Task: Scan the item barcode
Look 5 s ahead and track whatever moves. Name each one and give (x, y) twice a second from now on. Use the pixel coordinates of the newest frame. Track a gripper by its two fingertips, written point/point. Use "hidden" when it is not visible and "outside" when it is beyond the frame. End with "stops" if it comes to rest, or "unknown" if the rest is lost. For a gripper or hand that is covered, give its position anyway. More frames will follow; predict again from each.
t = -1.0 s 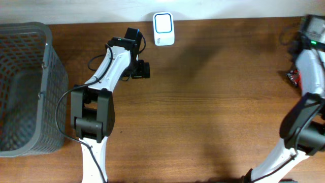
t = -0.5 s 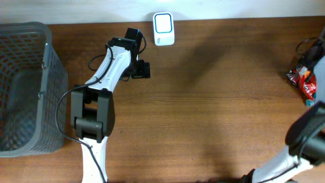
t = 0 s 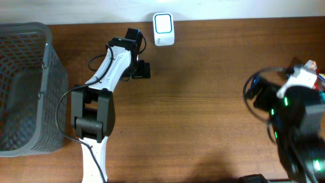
robot's left gripper: (123, 79)/(146, 77) (123, 79)/(146, 77) (123, 79)/(146, 77) (123, 79)/(146, 77) (123, 79)/(146, 77) (123, 79)/(146, 77) (123, 79)/(146, 77) (123, 79)/(146, 77) (123, 81)/(145, 79) (110, 94)/(135, 96) (95, 122)/(121, 123)
robot's right gripper: (254, 75)/(284, 85) (242, 135)/(272, 139) (243, 125)/(272, 127) (236, 107)/(261, 108) (233, 108)/(258, 108) (231, 110)/(258, 109) stops

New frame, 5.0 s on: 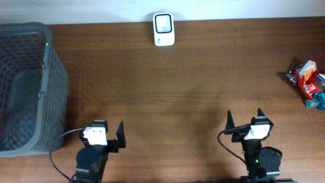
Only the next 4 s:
robot's left gripper: (95, 122)/(121, 123) (83, 114)/(111, 114) (79, 118)/(106, 115) stops

